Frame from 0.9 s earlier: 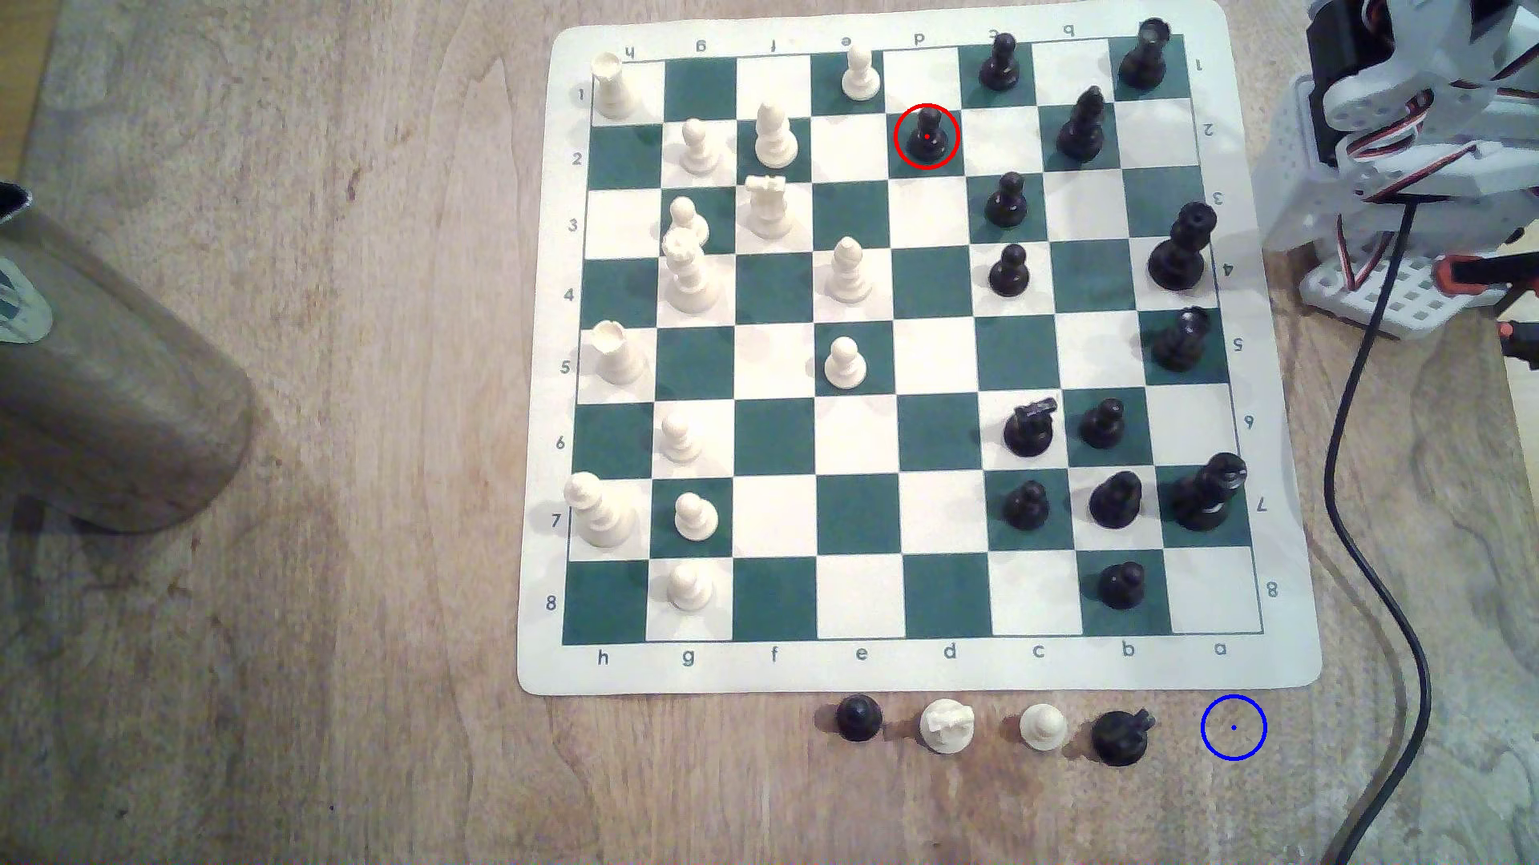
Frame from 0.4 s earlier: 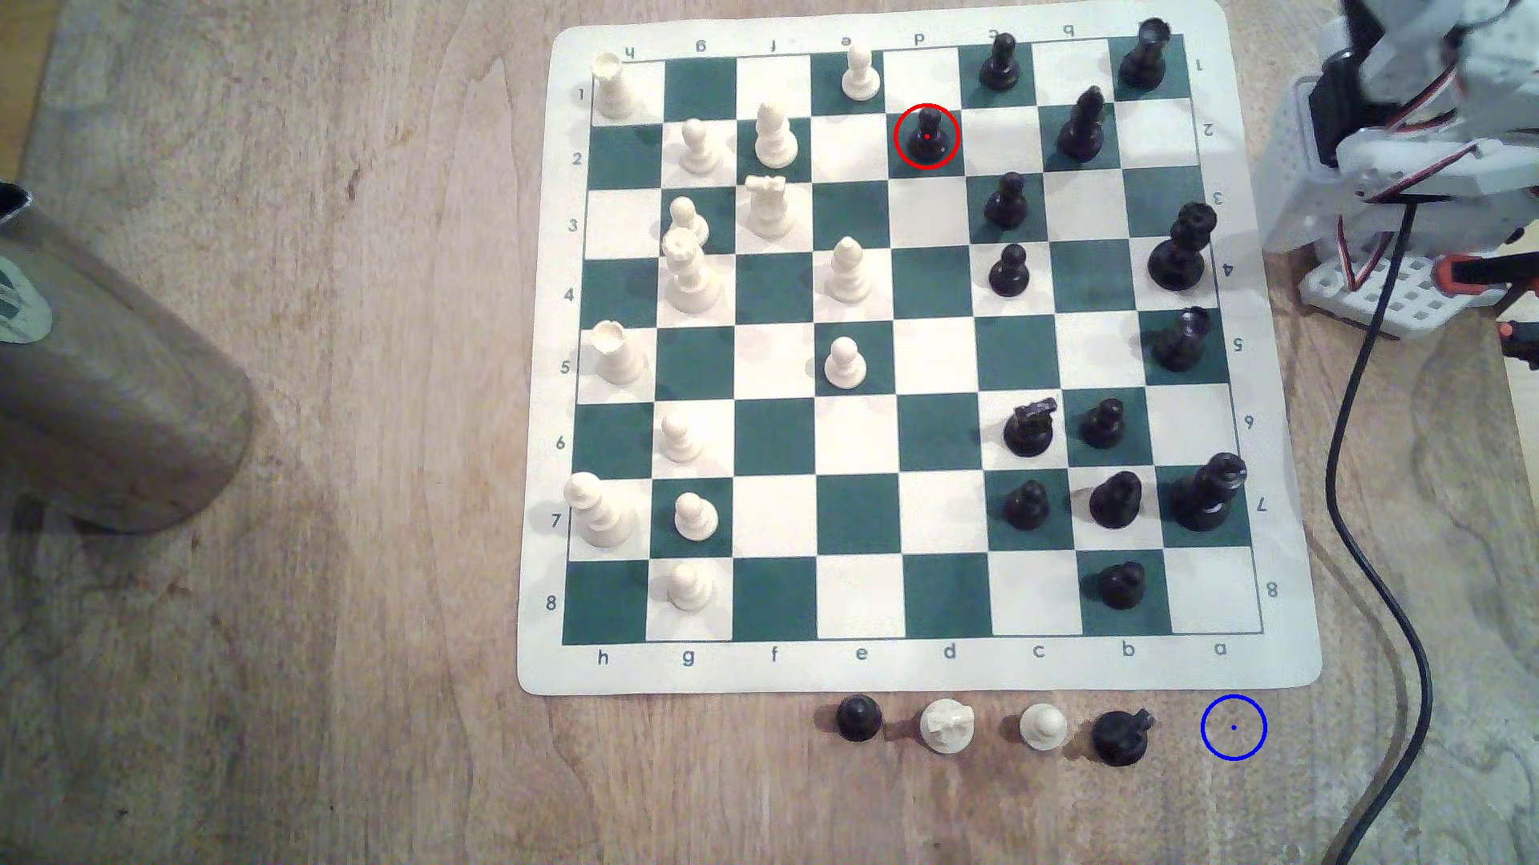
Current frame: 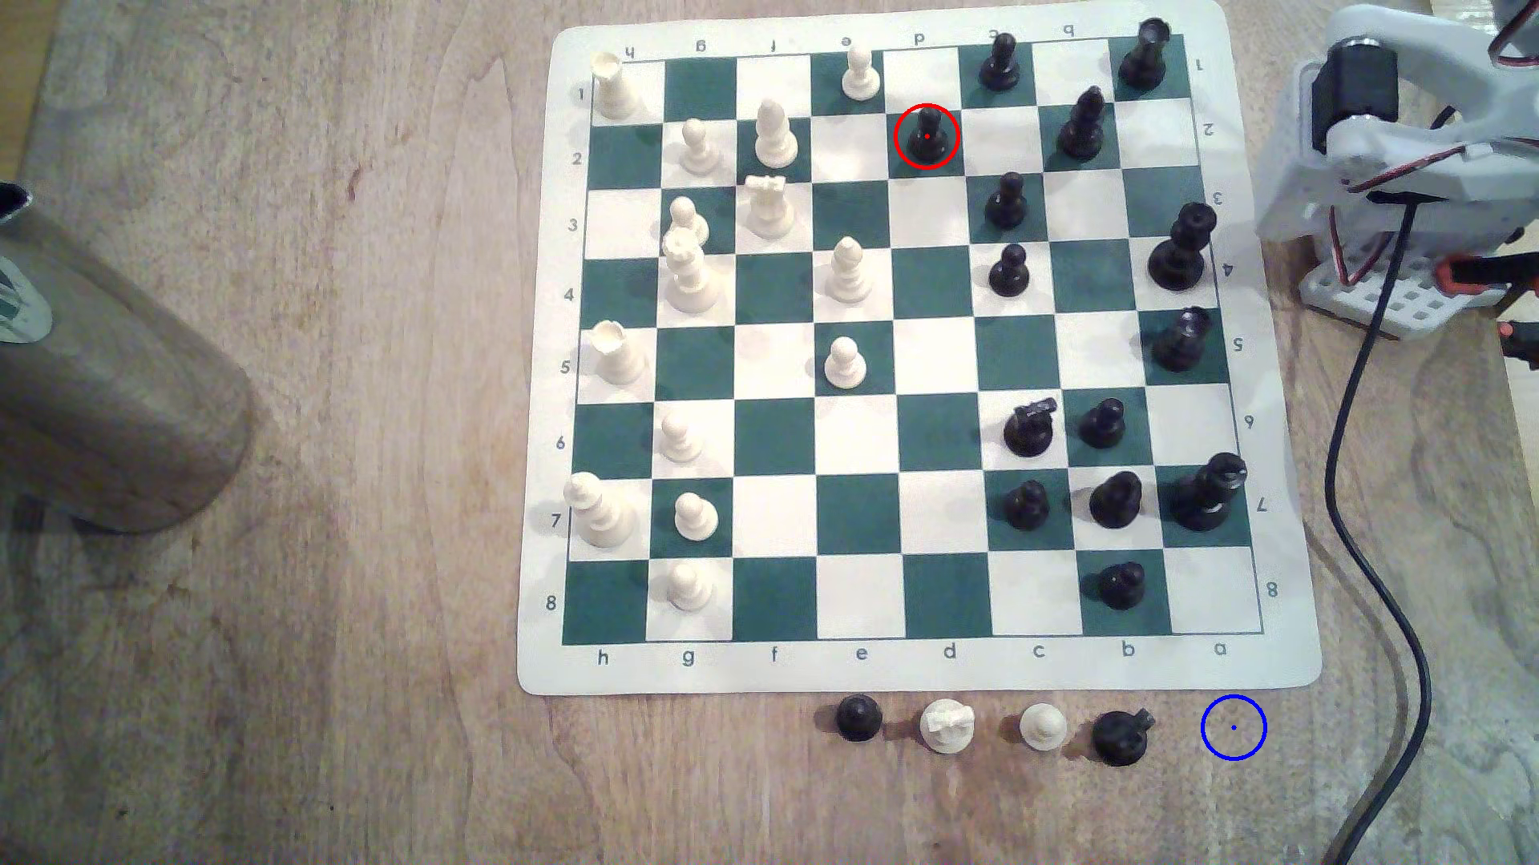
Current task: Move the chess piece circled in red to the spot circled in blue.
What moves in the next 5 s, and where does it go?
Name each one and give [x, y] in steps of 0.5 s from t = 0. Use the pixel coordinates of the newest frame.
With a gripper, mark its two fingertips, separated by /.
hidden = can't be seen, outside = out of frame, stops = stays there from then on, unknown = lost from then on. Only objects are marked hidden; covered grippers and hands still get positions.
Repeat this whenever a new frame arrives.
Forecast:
black chess pawn: [928, 137] [928, 137] [928, 137] [928, 137] [928, 137] [928, 137] [928, 137] [926, 129] [966, 223] hidden hidden
gripper: outside [993, 2]/[993, 1] [952, 88]/[957, 72] [919, 95]/[937, 63] [917, 125]/[930, 98] [909, 136]/[923, 108] [906, 144]/[914, 126] [906, 143]/[910, 133] [937, 178]/[939, 167] [1140, 496]/[1130, 484] [1250, 686]/[1235, 677]

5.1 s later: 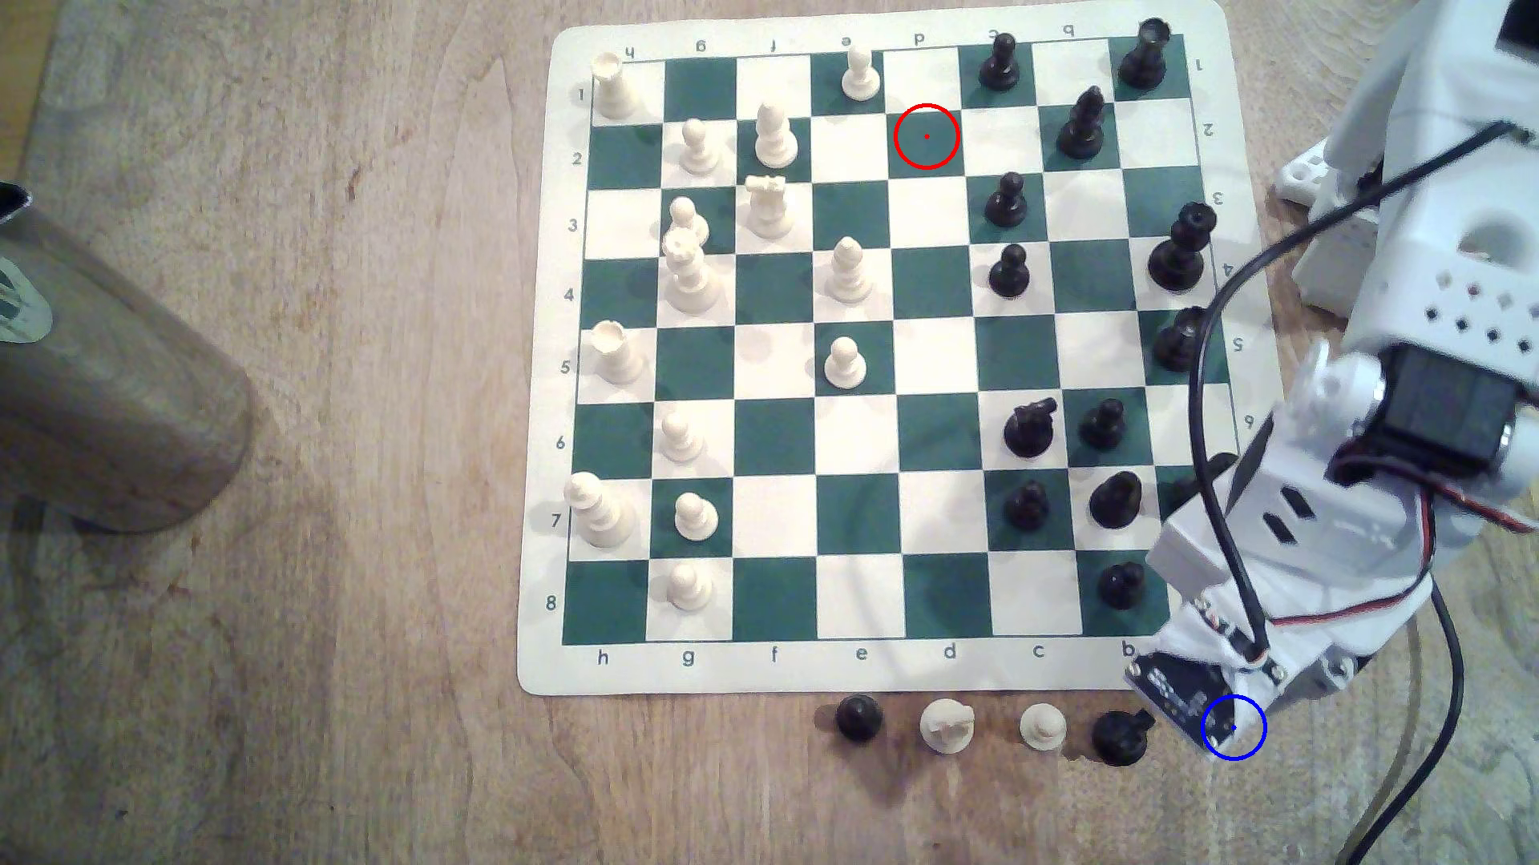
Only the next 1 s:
gripper: [1250, 708]/[1235, 699] [1266, 741]/[1252, 733] [1268, 747]/[1254, 739]

